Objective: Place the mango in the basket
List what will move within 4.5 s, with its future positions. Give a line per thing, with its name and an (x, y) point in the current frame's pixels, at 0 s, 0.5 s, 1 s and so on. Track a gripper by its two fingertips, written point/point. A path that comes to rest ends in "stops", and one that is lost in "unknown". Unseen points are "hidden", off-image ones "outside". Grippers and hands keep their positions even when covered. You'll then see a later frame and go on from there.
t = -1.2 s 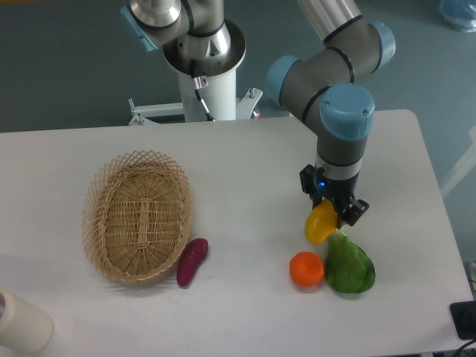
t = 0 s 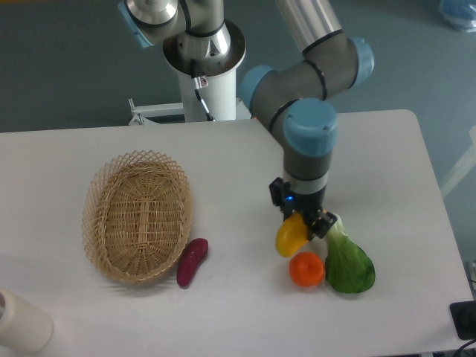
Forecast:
yellow mango: (295, 231) (251, 254) (204, 257) (163, 235) (138, 213) (130, 209) (129, 213) stops
gripper: (309, 233)/(290, 220) (269, 265)/(249, 253) (217, 266)/(196, 250) (176, 247)/(159, 230) (144, 217)/(130, 198) (140, 209)/(123, 184) (149, 210)/(129, 181) (193, 223)/(167, 197) (274, 227)/(239, 204) (350, 223)/(314, 198)

